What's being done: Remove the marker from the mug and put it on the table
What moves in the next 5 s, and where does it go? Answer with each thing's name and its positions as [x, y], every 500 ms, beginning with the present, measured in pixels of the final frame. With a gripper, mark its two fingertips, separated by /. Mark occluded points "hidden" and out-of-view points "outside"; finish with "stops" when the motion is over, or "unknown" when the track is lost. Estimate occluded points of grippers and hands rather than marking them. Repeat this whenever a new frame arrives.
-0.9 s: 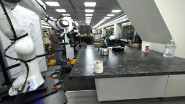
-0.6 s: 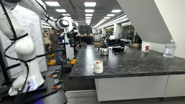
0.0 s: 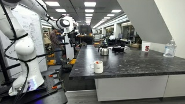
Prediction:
marker with orange-red cap: [98, 66] [98, 66] [98, 66] [98, 66] [98, 66] [98, 66] [98, 66] [98, 66] [98, 66] [98, 63] [97, 56]
gripper: [75, 47]/[72, 47] [82, 48]/[78, 48] [92, 52]/[86, 51] [97, 56]/[92, 55] [100, 61]/[95, 59] [99, 63]/[95, 62] [100, 63]/[96, 62] [101, 64]/[97, 62] [100, 66]/[96, 64] [99, 65]/[97, 65] [100, 62]/[98, 62]

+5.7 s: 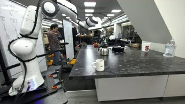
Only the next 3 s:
marker with orange-red cap: [96, 47] [91, 48] [90, 54] [88, 61] [88, 63] stops
gripper: [97, 48]/[95, 48] [91, 48]/[90, 48] [90, 55]/[89, 55] [89, 58]/[88, 58] [90, 58]/[86, 57] [87, 53]/[82, 52] [85, 50]/[80, 50]

